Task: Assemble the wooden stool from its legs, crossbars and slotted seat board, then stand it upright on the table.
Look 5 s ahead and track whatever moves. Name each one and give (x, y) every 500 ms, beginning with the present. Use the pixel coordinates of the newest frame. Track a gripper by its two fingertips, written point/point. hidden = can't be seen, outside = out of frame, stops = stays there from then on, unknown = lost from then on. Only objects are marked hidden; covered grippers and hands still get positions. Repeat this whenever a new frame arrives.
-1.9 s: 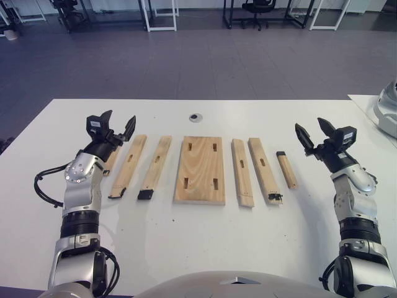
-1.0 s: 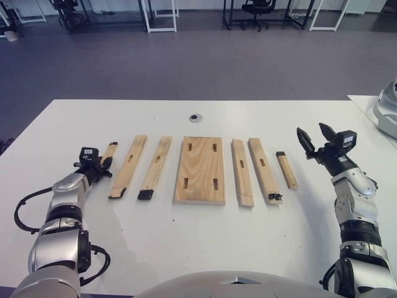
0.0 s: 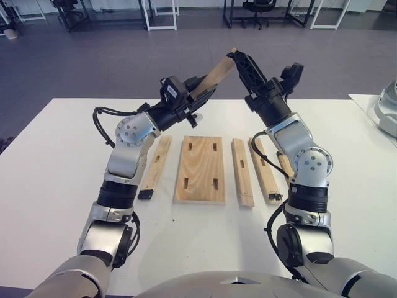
short wooden crossbar: (213, 76) (225, 87) (253, 119) (254, 130) (255, 141) (256, 150) (257, 149) (257, 148) (257, 142) (237, 131) (226, 136)
slotted wooden leg: (243, 172) (243, 172) (243, 172) (246, 171) (250, 171) (252, 170) (252, 169) (252, 167) (252, 160) (224, 143) (212, 145)
slotted wooden leg with frayed tape: (265, 171) (265, 171) (265, 171) (266, 171) (267, 171) (268, 171) (269, 170) (271, 169) (275, 168) stops
left gripper: (208, 75)/(218, 84) (208, 79)/(218, 91) (190, 90)/(204, 105) (179, 91)/(195, 105) (169, 91)/(186, 104) (160, 91)/(179, 103) (160, 91)/(179, 104) (163, 97)/(181, 107) (172, 114)/(189, 117) (188, 119)/(196, 118) (193, 120)/(197, 118)
right gripper: (230, 54)/(237, 51) (237, 68)/(245, 67) (262, 106)/(270, 103) (259, 118)/(267, 116) (257, 130)/(264, 128) (253, 143)/(261, 141) (245, 156)/(260, 152) (245, 171)/(264, 165) (250, 168)/(267, 163) (228, 157)/(241, 145) (219, 161)/(230, 147)

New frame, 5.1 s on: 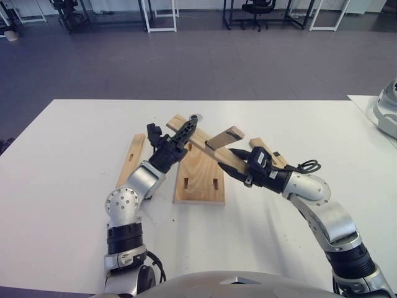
short wooden crossbar: (225, 138) (177, 152) (167, 152) (186, 154) (204, 157) (220, 154) (225, 151) stops
slotted wooden leg with black tip: (156, 167) (156, 167) (156, 167) (156, 167) (158, 168) hidden hidden hidden (171, 131) (212, 49) (227, 36)
slotted wooden seat board: (200, 169) (200, 170) (198, 172) (200, 170) (206, 166) (218, 162) (218, 158) stops
slotted wooden leg: (211, 146) (154, 161) (143, 161) (158, 154) (174, 147) (190, 146) stops
left gripper: (193, 120)/(197, 117) (138, 140)/(142, 136) (127, 139)/(131, 136) (140, 130)/(154, 128) (164, 117)/(179, 116) (181, 102)/(201, 100) (175, 116)/(202, 115) (153, 152)/(178, 154) (153, 145)/(174, 151) (185, 71)/(202, 84) (194, 57)/(210, 74)
right gripper: (218, 163)/(229, 148) (236, 175)/(250, 160) (235, 191)/(249, 177) (226, 188)/(238, 173) (226, 185)/(238, 171) (241, 168)/(255, 155) (248, 146)/(264, 134) (257, 130)/(276, 120) (259, 91)/(277, 83) (249, 15)/(263, 14) (253, 0)/(268, 0)

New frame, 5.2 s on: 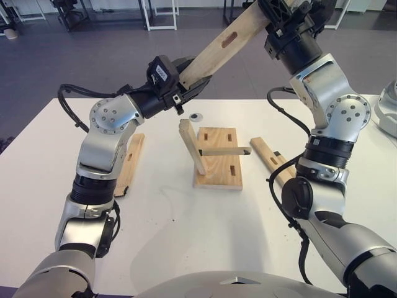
short wooden crossbar: (225, 151) (222, 151) (224, 151) (233, 149) (237, 149) (235, 144) (231, 142) (227, 142) (229, 139) stops
slotted wooden leg with black tip: (231, 39) (280, 117) (275, 150) (275, 144) (269, 142) (266, 138) (263, 136) (259, 137) stops
slotted wooden seat board: (218, 158) (217, 158) (218, 158) (223, 157) (225, 157) (225, 152) (223, 150) stops
slotted wooden leg: (193, 147) (190, 147) (193, 146) (203, 147) (207, 147) (207, 141) (203, 138) (199, 137) (201, 133) stops
left gripper: (195, 58)/(212, 76) (160, 102)/(181, 120) (172, 151)/(190, 163) (180, 155)/(197, 168) (189, 151)/(206, 163) (190, 141)/(205, 151) (188, 114)/(207, 124) (189, 77)/(212, 89) (178, 50)/(203, 57) (169, 75)/(195, 77) (166, 101)/(192, 101)
right gripper: (256, 0)/(272, 0) (300, 88)/(310, 92) (293, 124)/(301, 128) (287, 117)/(297, 120) (263, 126)/(280, 125) (251, 134)/(271, 128) (253, 114)/(272, 108) (259, 84)/(276, 78) (279, 75)/(295, 74) (282, 100)/(300, 93) (274, 121)/(292, 108)

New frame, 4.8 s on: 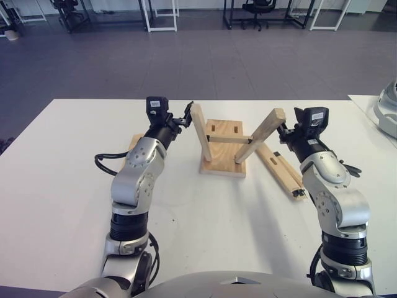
short wooden crossbar: (230, 139) (227, 139) (185, 151) (181, 148) (173, 137) (168, 138) (198, 117) (195, 115) stops
slotted wooden leg with black tip: (259, 136) (256, 136) (198, 166) (181, 169) (161, 151) (153, 150) (174, 115) (172, 114) stops
slotted wooden seat board: (223, 148) (221, 148) (212, 167) (211, 175) (204, 168) (197, 171) (203, 165) (203, 163) stops
slotted wooden leg: (202, 133) (198, 132) (171, 131) (176, 130) (176, 118) (176, 119) (220, 112) (218, 109) stops
short wooden crossbar: (290, 169) (289, 169) (289, 169) (291, 171) (287, 169) (289, 171) (287, 171) (287, 170) (286, 169) (287, 168) (227, 124)
left gripper: (166, 101)/(193, 101) (165, 101)/(190, 102) (147, 145)/(163, 161) (170, 176)/(181, 194) (169, 168)/(178, 191) (190, 197)/(194, 223) (177, 167)/(184, 190) (174, 148)/(188, 165) (174, 142)/(190, 158) (178, 143)/(194, 159) (201, 101)/(214, 103)
right gripper: (277, 121)/(295, 108) (271, 122)/(288, 108) (211, 165)/(216, 147) (241, 163)/(245, 148) (240, 181)/(241, 164) (232, 153)/(238, 140) (229, 178)/(232, 163) (268, 171)/(278, 162) (282, 168)/(294, 163) (283, 170)/(294, 167) (225, 132)/(234, 122)

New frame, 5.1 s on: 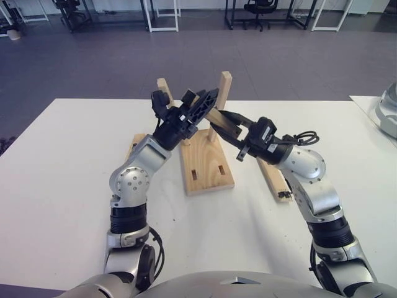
short wooden crossbar: (212, 114) (214, 109) (191, 115) (113, 138) (110, 142) (107, 146) (108, 146) (110, 145) (112, 146) (114, 145) (116, 145)
left gripper: (206, 90)/(218, 89) (202, 83)/(209, 79) (181, 93)/(188, 91) (97, 124)/(106, 122) (94, 127)/(103, 126) (90, 131)/(100, 130) (93, 130)/(102, 129) (99, 130)/(107, 129) (106, 130)/(113, 130) (108, 143)/(120, 143) (109, 159)/(127, 159)
right gripper: (210, 123)/(220, 110) (210, 116)/(220, 104) (210, 121)/(224, 104) (244, 130)/(259, 121) (244, 131)/(258, 122) (244, 133)/(258, 124) (243, 133)/(257, 125) (242, 134)/(256, 125) (241, 135)/(255, 126) stops

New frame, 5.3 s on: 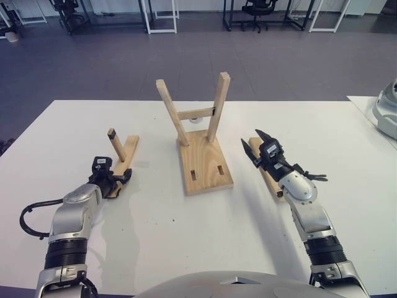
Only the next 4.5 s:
slotted wooden leg: (123, 166) (123, 166) (123, 43) (175, 82) (227, 121) (261, 142) (254, 135) (249, 132) stops
slotted wooden seat board: (205, 161) (205, 161) (205, 161) (205, 161) (205, 161) (208, 160) (211, 156) stops
slotted wooden leg: (218, 107) (218, 107) (220, 106) (219, 106) (219, 107) (219, 105) (221, 102) stops
slotted wooden leg with frayed tape: (269, 169) (269, 169) (270, 169) (270, 169) (269, 169) (269, 169) (270, 169) (270, 169) (268, 169) (297, 134)
short wooden crossbar: (117, 145) (118, 146) (72, 35) (135, 74) (198, 113) (235, 136) (226, 139) (221, 142) stops
left gripper: (109, 168)/(131, 169) (110, 169)/(127, 171) (99, 71)/(124, 78) (126, 87)/(149, 98) (153, 103)/(174, 117) (169, 112)/(189, 129) (171, 109)/(191, 126) (170, 104)/(191, 122) (163, 99)/(186, 112) (165, 68)/(190, 78)
right gripper: (241, 138)/(255, 129) (243, 140)/(256, 131) (219, 18)/(232, 21) (239, 56)/(250, 59) (259, 94)/(268, 98) (270, 114)/(279, 118) (258, 93)/(271, 94) (296, 24)/(326, 23) (258, 169)/(277, 165) (290, 138)/(308, 133)

